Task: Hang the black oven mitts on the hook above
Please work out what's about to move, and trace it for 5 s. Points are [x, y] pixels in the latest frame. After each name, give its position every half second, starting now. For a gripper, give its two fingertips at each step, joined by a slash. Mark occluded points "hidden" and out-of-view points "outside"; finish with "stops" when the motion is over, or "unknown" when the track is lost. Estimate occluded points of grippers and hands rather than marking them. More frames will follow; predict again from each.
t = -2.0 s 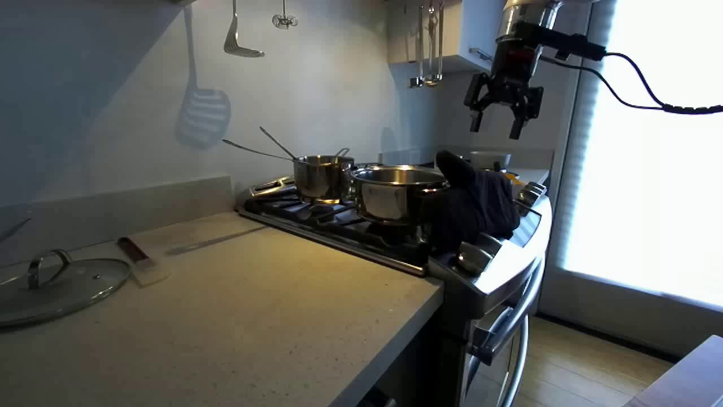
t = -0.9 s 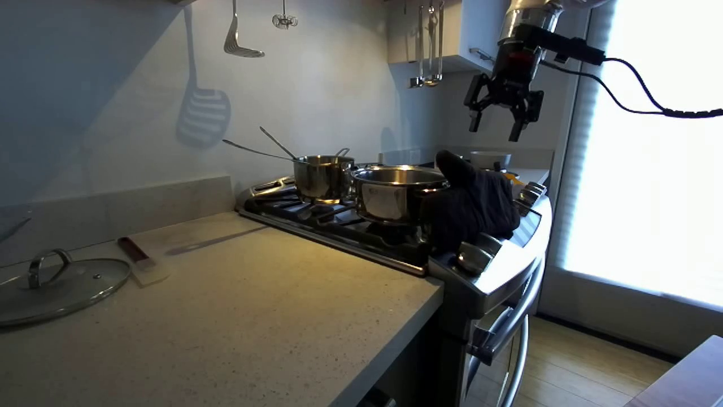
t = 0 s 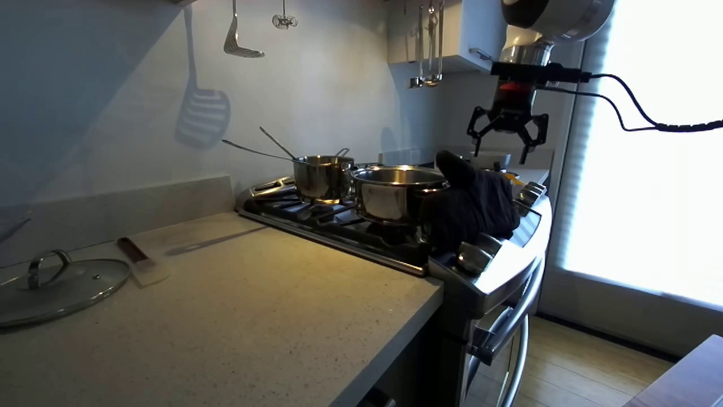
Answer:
black oven mitt: [472, 206] [472, 206] [472, 206] [474, 207] [475, 208] [477, 208] [478, 206] [483, 191] [490, 173] [494, 152] [487, 114]
gripper: [521, 165]/[478, 159] [520, 165]/[477, 160] [521, 168]/[478, 163] [518, 177]/[476, 173] [511, 188]/[482, 187] [499, 191]/[489, 190] [501, 189]/[492, 189] [506, 178]/[497, 178] [514, 156]/[504, 156] [517, 125]/[507, 125] [509, 82]/[498, 84]

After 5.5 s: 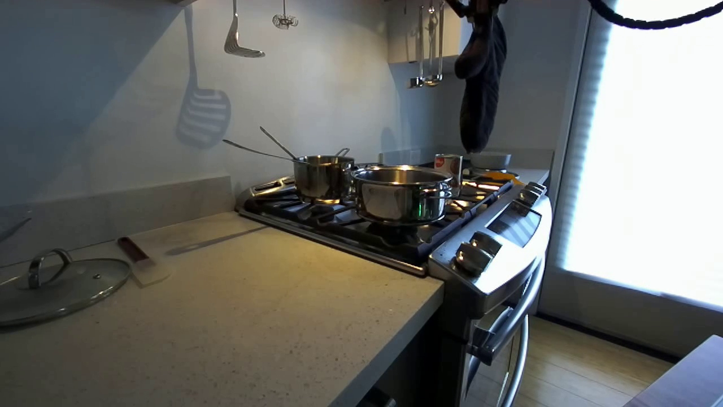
black oven mitt: [481, 78] [469, 59] [468, 55] [428, 41] [392, 28] [387, 27] [382, 26] [378, 26] [369, 23] [359, 12] [352, 5]
gripper: [489, 27]/[478, 30] [474, 4]/[464, 8] [471, 1]/[461, 5] outside outside outside outside outside outside outside outside

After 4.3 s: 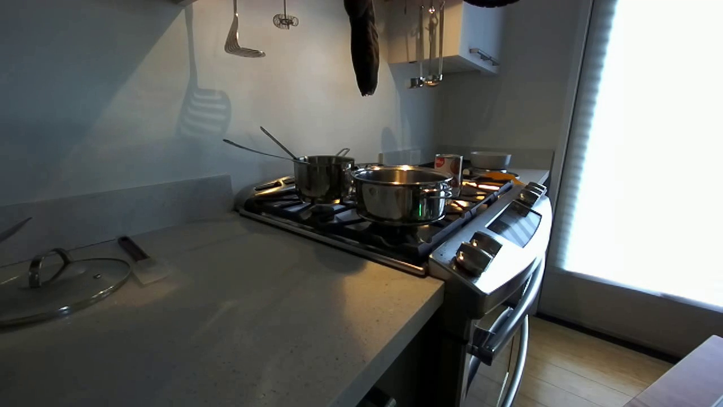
black oven mitt: [361, 19] [356, 4] [347, 8] [337, 14] stops

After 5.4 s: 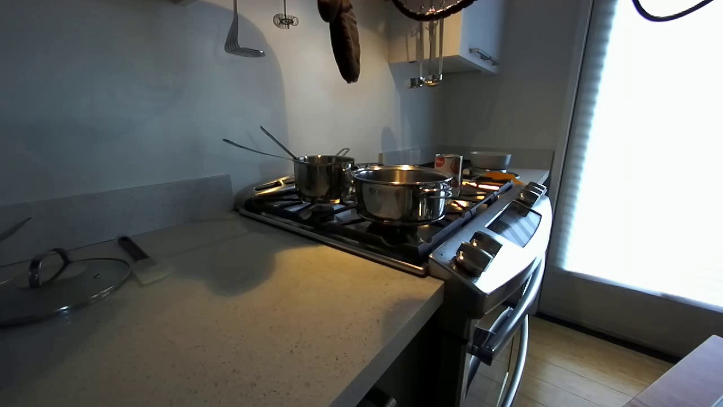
black oven mitt: [341, 16] [339, 17] [343, 9] [347, 12] [351, 16] [350, 14] [350, 12] [350, 10] [356, 10] stops

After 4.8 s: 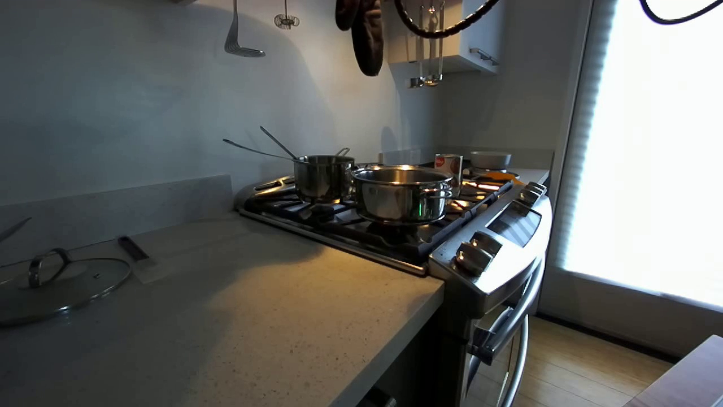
black oven mitt: [363, 12] [360, 12] [359, 12] [357, 13] [353, 13] [352, 15] [345, 18] [323, 20] [316, 18] stops

